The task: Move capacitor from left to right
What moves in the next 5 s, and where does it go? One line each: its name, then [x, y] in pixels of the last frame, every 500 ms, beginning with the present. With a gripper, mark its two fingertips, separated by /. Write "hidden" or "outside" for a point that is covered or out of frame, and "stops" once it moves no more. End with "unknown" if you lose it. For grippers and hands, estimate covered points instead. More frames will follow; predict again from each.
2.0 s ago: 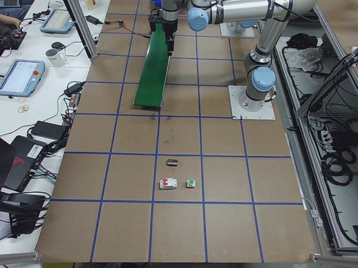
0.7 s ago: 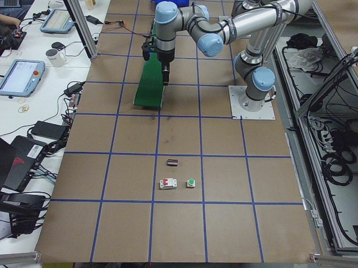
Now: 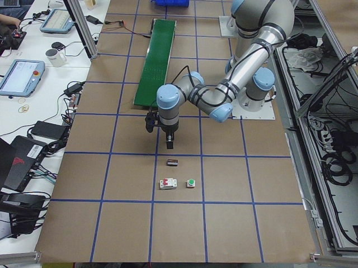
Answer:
dark cylindrical capacitor: [172, 162] [172, 162] [172, 162] [172, 162] [172, 161] [163, 140] [154, 118] [151, 109] [149, 102] [147, 96] [148, 92]
robot's left gripper: [171, 143]/[171, 127] [172, 161]/[172, 146] [173, 166]/[173, 150] [175, 168]/[175, 152] [177, 166]/[177, 158] [175, 163]/[176, 157] [160, 132]/[161, 127] [148, 102]/[150, 98] [148, 102]/[150, 97] stops

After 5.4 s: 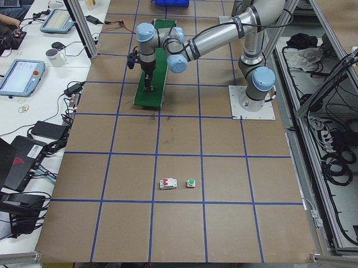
dark cylindrical capacitor: [149, 88] [150, 83] [150, 79] [151, 74] [153, 69] [154, 66] [155, 61] [156, 56] [157, 51] [157, 49] hidden
robot's left gripper: [149, 94]/[150, 84] [156, 74]/[157, 62] [162, 70]/[162, 58] [164, 70]/[164, 58] [167, 71]/[167, 60] stops
robot's right gripper: outside outside outside [176, 8]/[175, 0] [168, 22]/[168, 16] [165, 23]/[166, 18] [166, 25]/[166, 20] [165, 27]/[166, 23] stops

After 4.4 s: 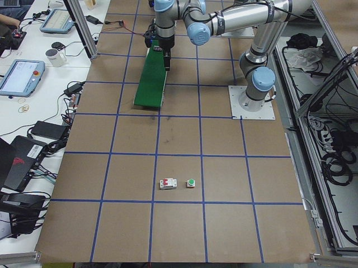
robot's right gripper: [166, 29]/[166, 25] [165, 29]/[166, 25] [164, 30]/[166, 26] [164, 32]/[165, 27] [164, 32]/[165, 27] [164, 33]/[165, 27] [164, 30]/[165, 26] [161, 20]/[162, 17] outside outside outside

